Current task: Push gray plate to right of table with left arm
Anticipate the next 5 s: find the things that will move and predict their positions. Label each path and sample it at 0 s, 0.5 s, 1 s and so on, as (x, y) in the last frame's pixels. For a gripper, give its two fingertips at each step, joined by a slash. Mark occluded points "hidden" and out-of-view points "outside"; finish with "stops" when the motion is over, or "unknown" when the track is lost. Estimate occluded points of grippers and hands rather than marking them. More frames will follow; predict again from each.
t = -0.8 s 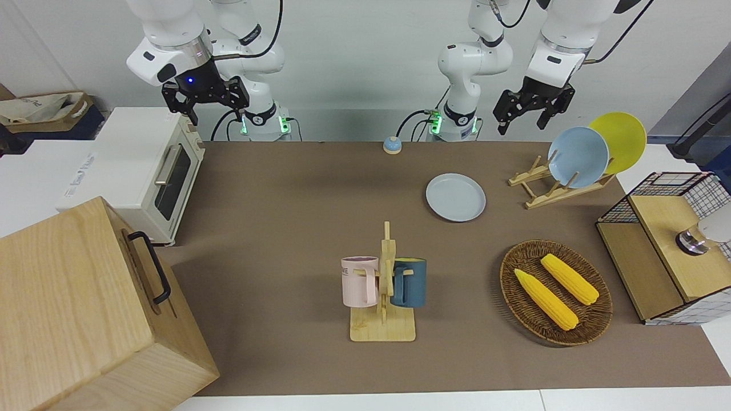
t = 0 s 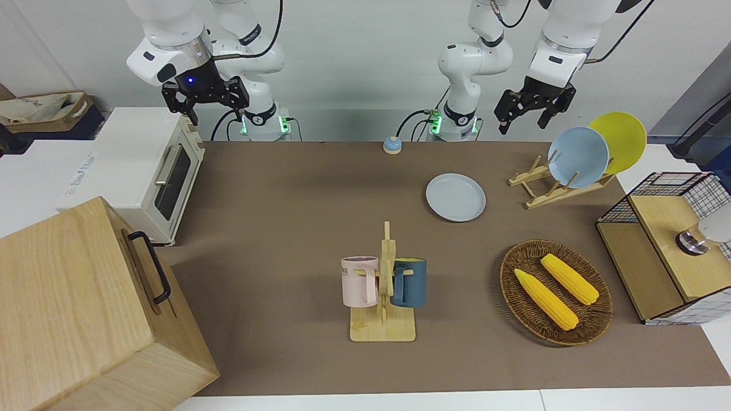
gray plate: (456, 198) (456, 198) (456, 198) (456, 198) (456, 198) (456, 199) (456, 199) (428, 203) (369, 202) (351, 203) (333, 203)
robot's left gripper: (504, 132)/(539, 126) (502, 138)/(536, 132) (491, 162)/(521, 157) (476, 186)/(502, 181) (473, 199)/(490, 196) (480, 199)/(482, 198) (481, 199)/(481, 198) (451, 199)/(452, 198) (392, 193)/(392, 193) (349, 192)/(350, 192) (339, 198)/(350, 192)

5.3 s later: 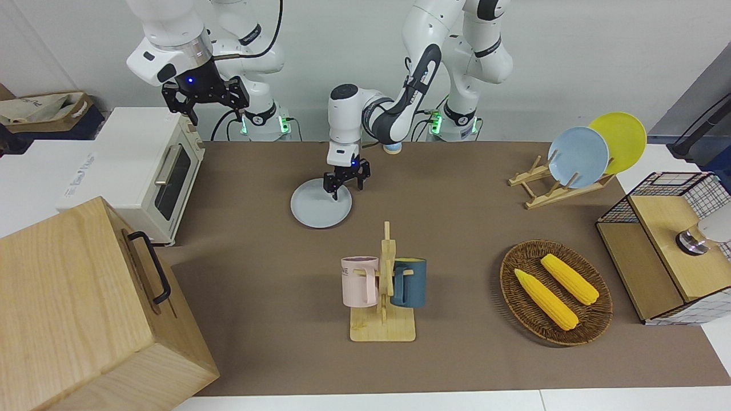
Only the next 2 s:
robot's left gripper: (336, 199)/(359, 189) (358, 198)/(385, 189) (416, 190)/(446, 186) (480, 175)/(513, 173) (506, 150)/(541, 148)

